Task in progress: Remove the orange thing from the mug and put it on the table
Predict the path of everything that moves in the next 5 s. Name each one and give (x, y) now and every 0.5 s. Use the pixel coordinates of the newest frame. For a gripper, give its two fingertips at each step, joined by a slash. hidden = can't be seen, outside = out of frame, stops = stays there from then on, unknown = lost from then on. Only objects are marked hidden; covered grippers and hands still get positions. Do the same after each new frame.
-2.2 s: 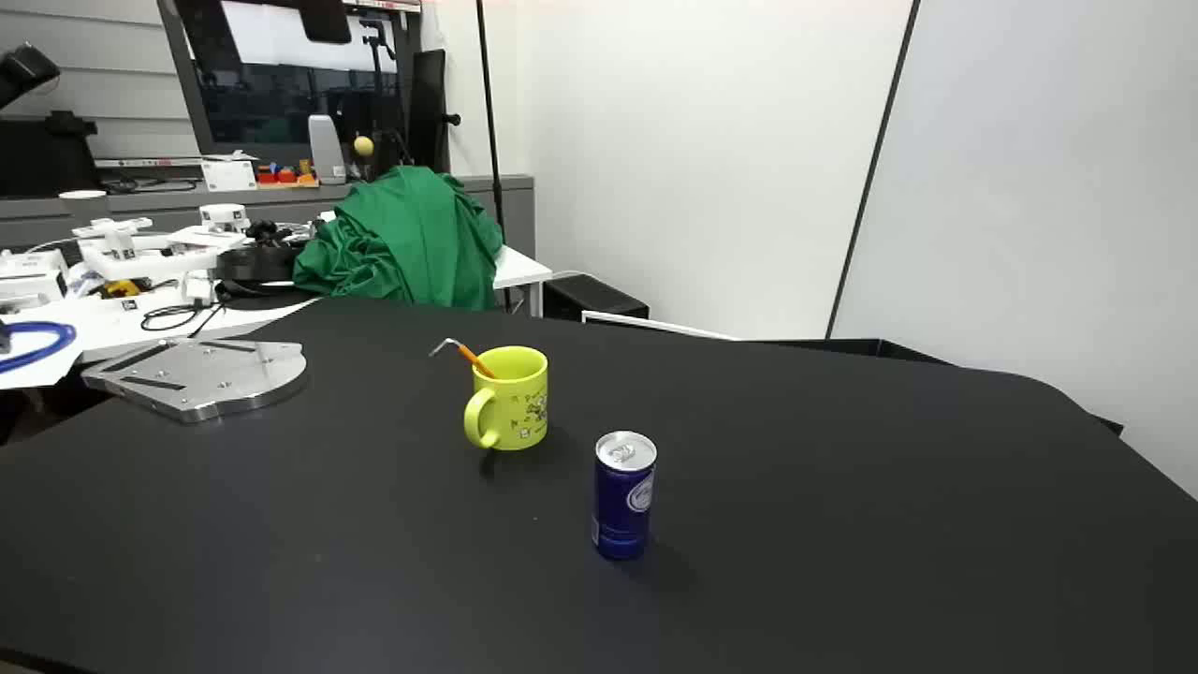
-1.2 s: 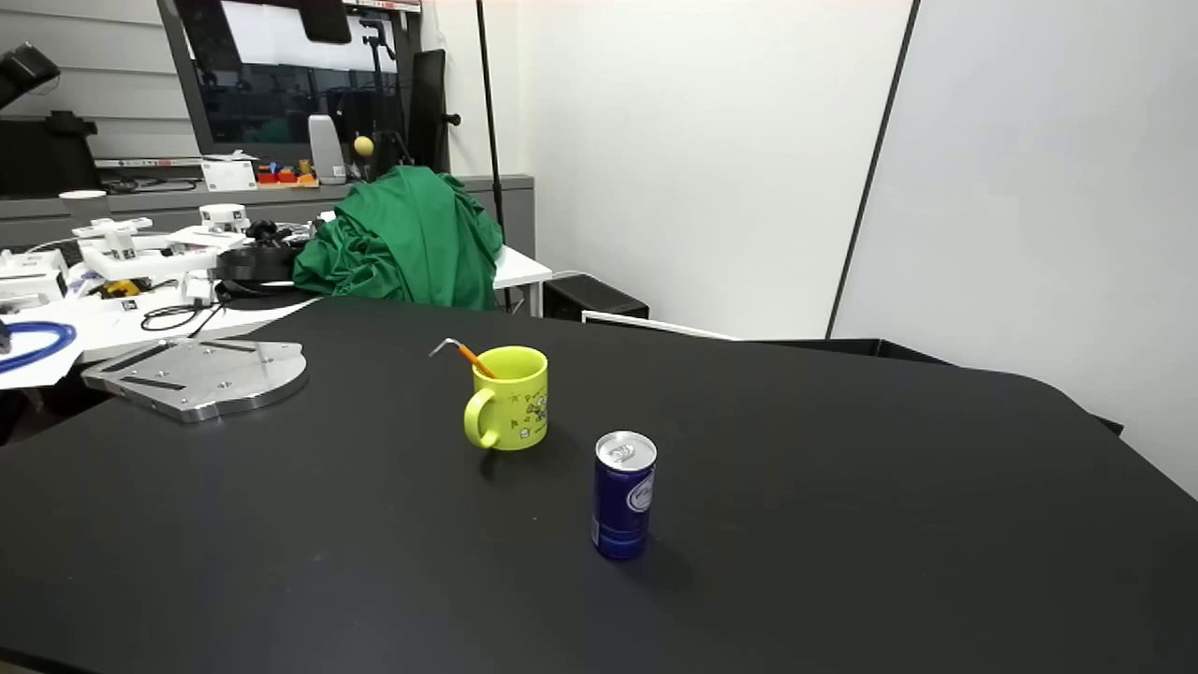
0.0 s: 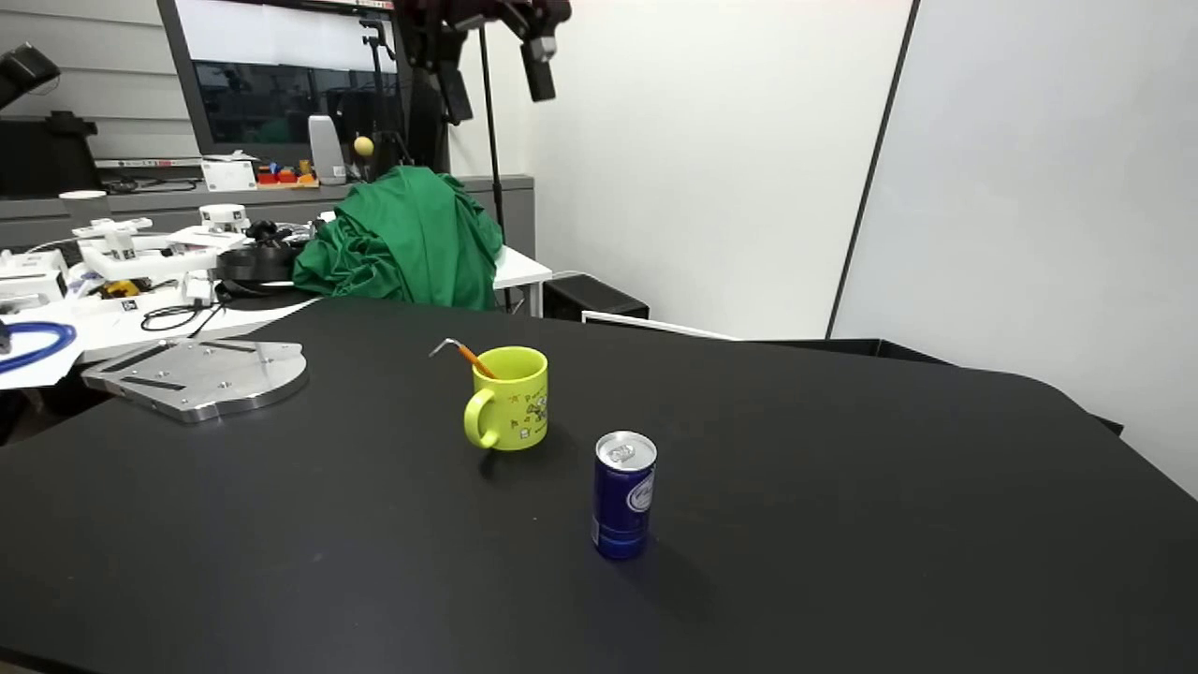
gripper: (544, 100)/(468, 118) (552, 168)/(513, 175) (496, 241)/(480, 244) (481, 264)/(462, 260) (481, 265)/(462, 261) (480, 268)/(461, 265) (479, 302)/(461, 292) (471, 343)/(462, 325) (467, 356)/(459, 333) (458, 369)/(453, 350) (448, 374)/(447, 368)

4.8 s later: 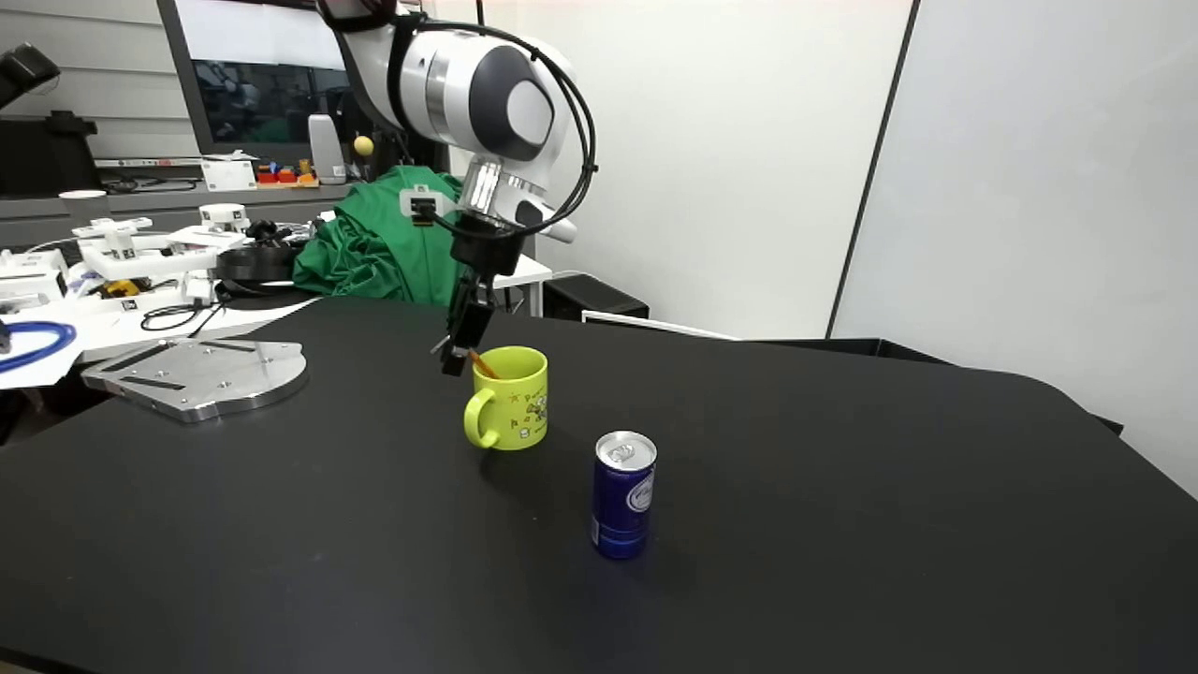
orange pencil-like tool: (490, 374) (496, 371) (490, 368) (491, 364) (493, 336) (494, 296) (496, 256) (566, 225) (683, 221) (768, 253) (770, 315)
gripper: (452, 374)/(449, 362) (446, 370)/(446, 369) (440, 366)/(437, 358) (438, 358)/(437, 356) (432, 356)/(432, 354) (406, 295)/(405, 294) (406, 248)/(404, 247) (510, 233)/(508, 233) (621, 234)/(619, 234) (706, 269)/(703, 268) (708, 334)/(705, 333)

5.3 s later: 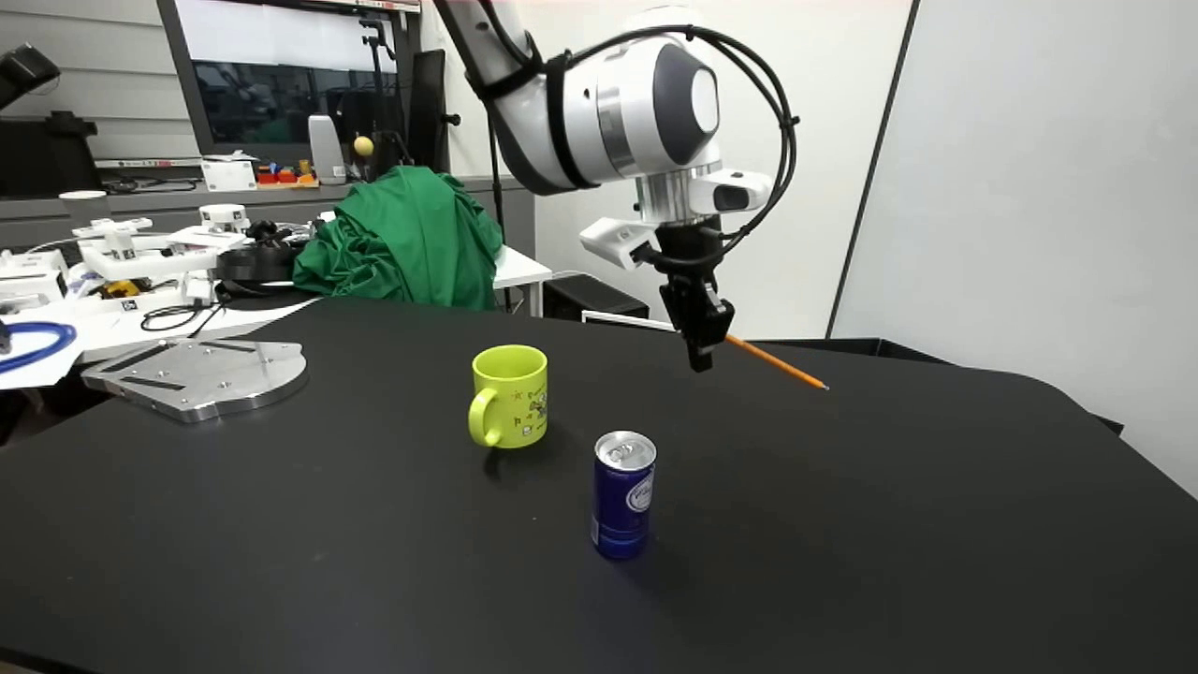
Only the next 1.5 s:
orange pencil-like tool: (767, 358) (767, 397) (771, 419) (768, 438)
gripper: (703, 368)/(700, 366) (705, 407)/(702, 405) (709, 430)/(706, 428) (710, 430)/(697, 419)

